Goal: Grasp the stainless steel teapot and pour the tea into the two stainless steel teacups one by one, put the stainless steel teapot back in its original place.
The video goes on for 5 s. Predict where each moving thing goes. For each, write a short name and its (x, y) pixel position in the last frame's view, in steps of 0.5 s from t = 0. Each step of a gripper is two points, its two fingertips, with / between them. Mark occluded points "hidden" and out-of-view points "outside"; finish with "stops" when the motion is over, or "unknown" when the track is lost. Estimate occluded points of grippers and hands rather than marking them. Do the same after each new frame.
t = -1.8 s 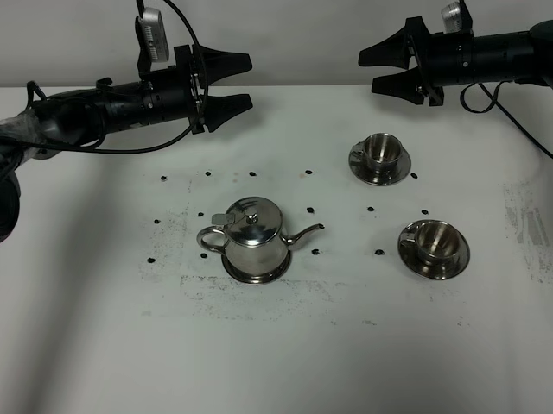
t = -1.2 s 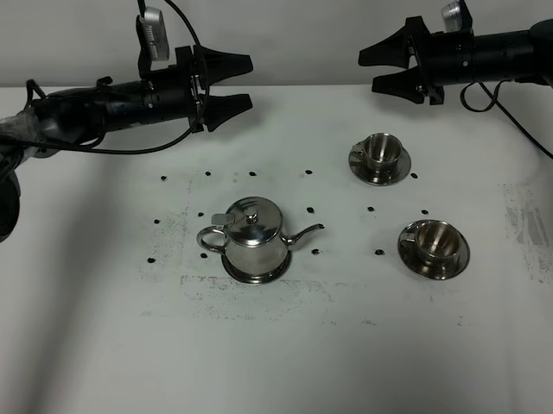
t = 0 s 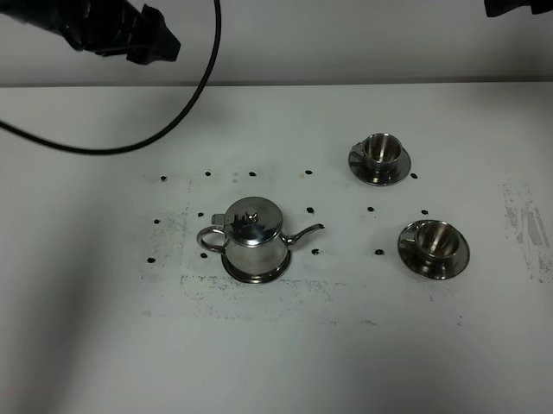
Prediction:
left gripper: (178, 48)/(145, 60) (166, 99)/(130, 118) (155, 149)/(114, 176) (147, 176)/(104, 205) (144, 182)/(100, 211) (168, 197)/(125, 228) (194, 209)/(149, 241) (187, 200)/(150, 213) (196, 225)/(167, 236) (206, 236)/(181, 249) (216, 245)/(194, 261)

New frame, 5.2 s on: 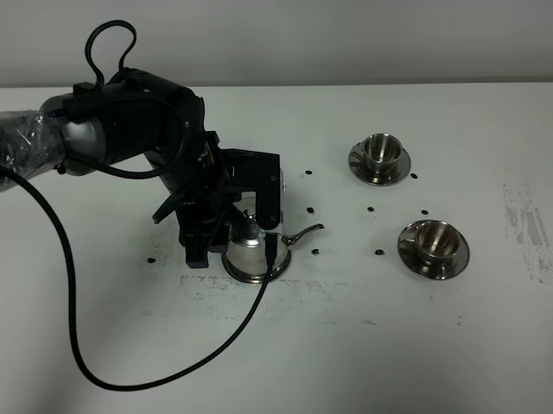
stainless steel teapot: (255, 235) (258, 236) (261, 235) (254, 194) (286, 123) (299, 106) (306, 107) (313, 108) (319, 103) (324, 99) (326, 98)
left gripper: (219, 248)/(199, 265) (222, 244)/(213, 254) (222, 243)/(217, 251) (214, 202)/(209, 209) (251, 132)/(247, 139) (266, 114)/(262, 121) (272, 113)/(268, 120) (279, 112)/(275, 119) (284, 103)/(280, 109) (290, 93)/(286, 100) (293, 89)/(289, 96)

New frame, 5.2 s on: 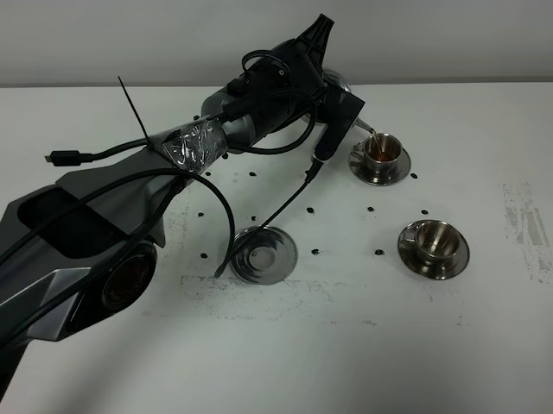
stainless steel teapot: (326, 98) (325, 97) (325, 95) (325, 93) (327, 91) (327, 91) (327, 92) (327, 98) (318, 102) (304, 127) (302, 148)
left gripper: (294, 88)/(289, 95) (295, 85)/(290, 92) (295, 82)/(291, 89) (296, 79)/(292, 86) (298, 77)/(294, 83) (299, 76)/(295, 83) (298, 79)/(294, 86) (294, 90)/(290, 97) (283, 106)/(278, 113) (269, 136)/(265, 143) (270, 163)/(268, 170)

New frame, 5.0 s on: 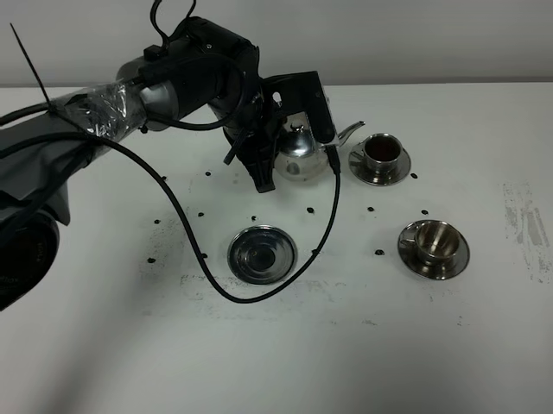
stainless steel teapot: (302, 147) (299, 157) (311, 162) (337, 168) (364, 177) (368, 175) (377, 173) (381, 169) (386, 168) (392, 168) (397, 168)
left gripper: (270, 161)/(268, 168) (267, 172)/(264, 179) (277, 168)/(273, 175) (300, 162)/(294, 168) (328, 167)/(322, 173) (334, 160)/(328, 166) (345, 153)/(339, 159) (351, 146)/(345, 152) (359, 143)/(353, 149) (366, 139)/(360, 145) (374, 137)/(368, 143)

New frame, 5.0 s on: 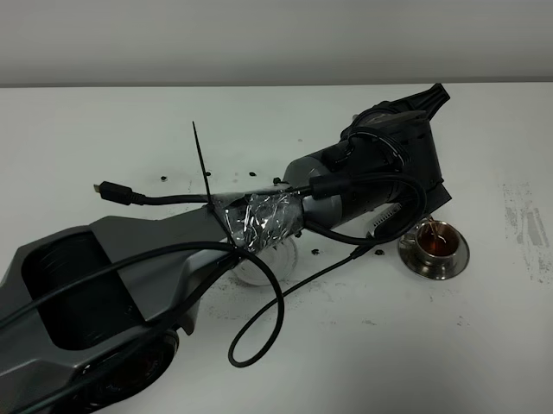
stainless steel teapot: (397, 168) (399, 168) (400, 167) (400, 166) (401, 166) (401, 167) (397, 170) (389, 174) (377, 190) (364, 237) (334, 233)
left gripper: (374, 137)/(368, 143) (377, 136)/(371, 142) (379, 135)/(373, 141) (380, 134)/(374, 140) (381, 133)/(375, 139) (380, 135)/(374, 141) (370, 143)/(364, 149) (354, 155)/(348, 161) (335, 187)/(330, 195) (321, 245)/(317, 253) (293, 247)/(292, 255)

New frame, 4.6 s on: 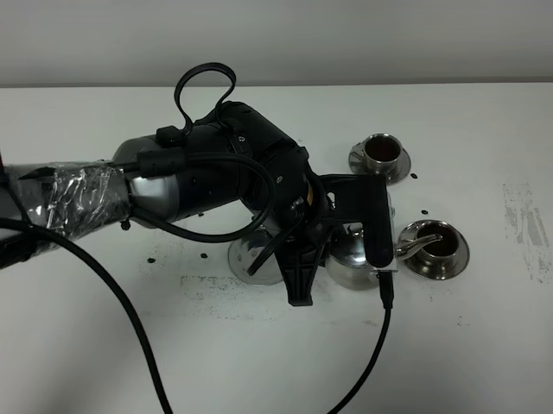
stainless steel teapot: (361, 248) (327, 230) (293, 211) (271, 211) (266, 230) (264, 236) stops
left gripper: (319, 258)/(314, 267) (286, 245)/(286, 252) (253, 232)/(257, 238) (233, 235)/(239, 241) (229, 255)/(235, 261) (227, 261)/(233, 267) (225, 263)/(235, 272) (212, 255)/(240, 274) (191, 221)/(224, 242) (81, 177)/(103, 211) outside

